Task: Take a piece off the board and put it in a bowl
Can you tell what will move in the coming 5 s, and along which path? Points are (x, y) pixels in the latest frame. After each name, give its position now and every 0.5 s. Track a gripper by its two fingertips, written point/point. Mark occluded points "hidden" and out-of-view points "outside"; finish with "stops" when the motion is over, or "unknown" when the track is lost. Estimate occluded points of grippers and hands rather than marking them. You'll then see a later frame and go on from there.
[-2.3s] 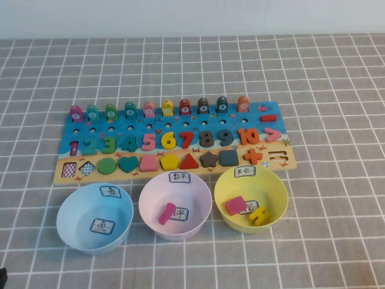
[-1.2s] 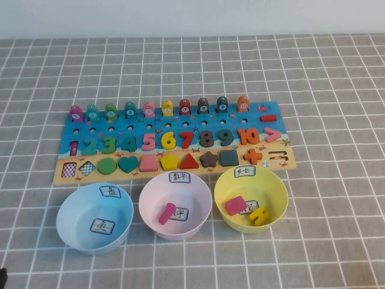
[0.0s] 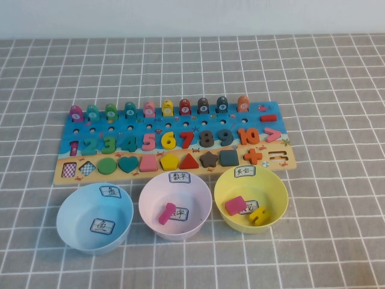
robot's left gripper: outside outside outside outside outside (25, 169)/(25, 169) (54, 144)/(54, 144) (76, 146)/(76, 146) (78, 132)/(81, 133) (55, 105)/(66, 106) (56, 104)/(73, 106)

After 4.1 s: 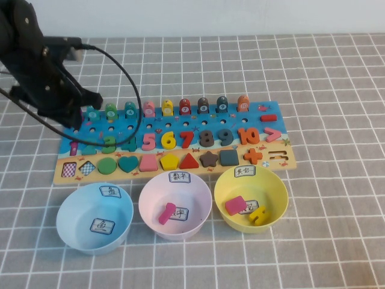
robot's left gripper: (71, 121)/(75, 121) (53, 109)/(68, 110) (57, 103)/(75, 104) (59, 99)/(76, 100) (65, 106)/(81, 106) (65, 103)/(81, 104) (67, 111)/(84, 111) (68, 109)/(84, 109) (69, 114)/(85, 114) (72, 114)/(82, 114) (72, 114)/(81, 114)

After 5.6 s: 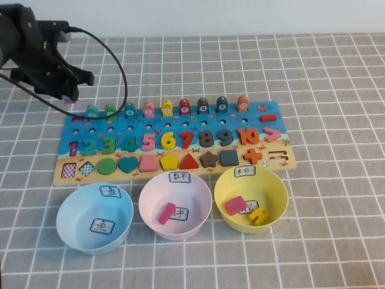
purple fish peg: (69, 96) (56, 94) hidden hidden hidden hidden hidden hidden hidden hidden (87, 229)
robot's left gripper: (64, 95)/(74, 96) (52, 94)/(62, 94) (15, 34)/(28, 35) (17, 101)/(31, 102) (49, 197)/(62, 201) (60, 207)/(71, 213) (73, 216)/(83, 221) (82, 215)/(92, 220) (83, 221)/(97, 227) (72, 197)/(96, 205) (43, 184)/(44, 184)

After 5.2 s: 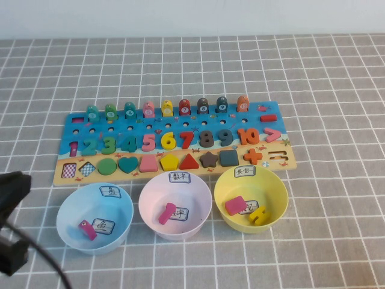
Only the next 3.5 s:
robot's left gripper: (20, 181)/(20, 181) (5, 231)/(5, 231) outside outside outside stops

